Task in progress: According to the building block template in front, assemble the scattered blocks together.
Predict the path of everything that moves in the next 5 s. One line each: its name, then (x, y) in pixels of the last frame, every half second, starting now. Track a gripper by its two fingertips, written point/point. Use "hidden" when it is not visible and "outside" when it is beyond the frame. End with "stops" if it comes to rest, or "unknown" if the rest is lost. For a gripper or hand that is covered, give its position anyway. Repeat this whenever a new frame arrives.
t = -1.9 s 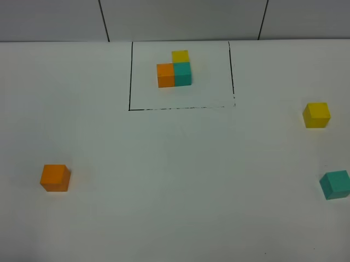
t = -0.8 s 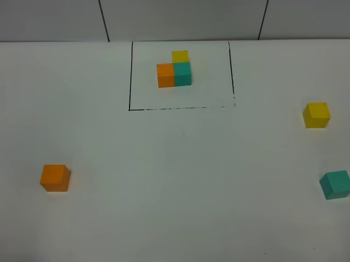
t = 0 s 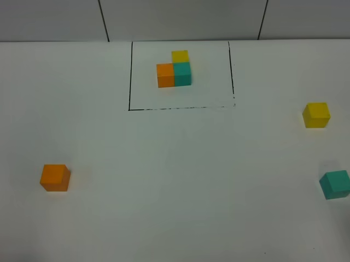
yellow cube: (317, 115) (317, 115) (317, 115) (316, 113) (316, 112) (281, 119) (223, 128) (196, 119) (199, 121) (201, 122) (202, 123)
right gripper: outside (322, 107)/(349, 104) (297, 111)/(346, 108) (300, 113)/(340, 107) (302, 115)/(334, 106) (277, 129)/(288, 114) (223, 141)/(224, 121) (196, 132)/(197, 113) (198, 134)/(199, 114) (200, 136)/(202, 116) (201, 137)/(202, 116)

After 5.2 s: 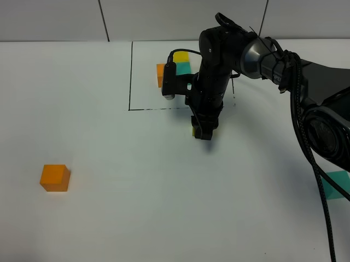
teal cube: (336, 185) (336, 185) (336, 185) (336, 185) (336, 185) (336, 185) (336, 185) (336, 185) (332, 185) (299, 185) (251, 172)
right gripper: (201, 137)/(202, 116) (201, 135)/(202, 115) (203, 132)/(204, 108) (215, 110)/(227, 90) (265, 142)/(280, 127) (317, 177)/(335, 166) (327, 193)/(349, 184) (324, 196)/(349, 188) (321, 198)/(345, 196) (285, 195)/(312, 198) (238, 182)/(265, 184)

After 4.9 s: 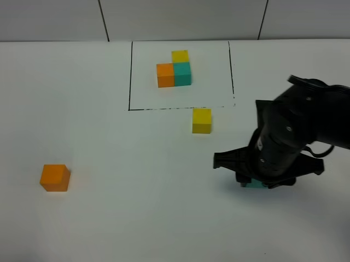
teal cube: (256, 175) (219, 156) (201, 149) (199, 147) (200, 143) (201, 140) (201, 141) (201, 140) stops
right gripper: (244, 185)/(271, 187) (207, 167)/(232, 166) (189, 160)/(213, 159) (187, 159)/(210, 157) (188, 154)/(212, 154) (189, 152)/(212, 151) stops

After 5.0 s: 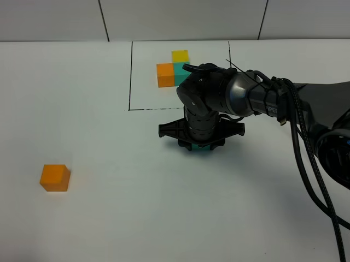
right gripper: (190, 150)/(212, 149) (176, 147)/(224, 145) (193, 142)/(242, 136) (211, 137)/(260, 128) (240, 127)/(286, 116) (304, 98)/(339, 95) (343, 121)/(349, 119) (349, 140)/(349, 141) outside outside outside

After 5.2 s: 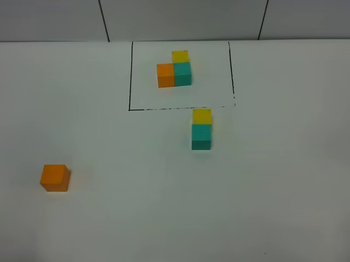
left gripper: outside outside outside outside outside outside outside outside outside (34, 166)/(5, 170) (59, 168)/(13, 172)

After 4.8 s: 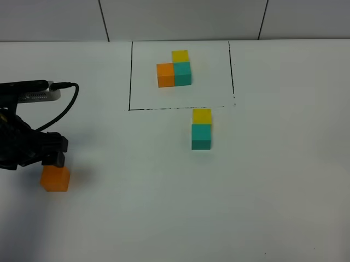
orange cube: (55, 178) (55, 178) (55, 178) (55, 178) (55, 178) (54, 178) (49, 177) hidden (129, 139) (150, 133) (155, 134)
left gripper: (60, 166)/(13, 169) (59, 172)/(12, 176) (71, 183)/(26, 184) (77, 184)/(34, 185) (76, 185)/(34, 184) (72, 192)/(34, 191) (60, 189)/(33, 185) (76, 166)/(65, 154) (124, 152)/(129, 132) (146, 145)/(153, 126) (150, 146)/(156, 127)

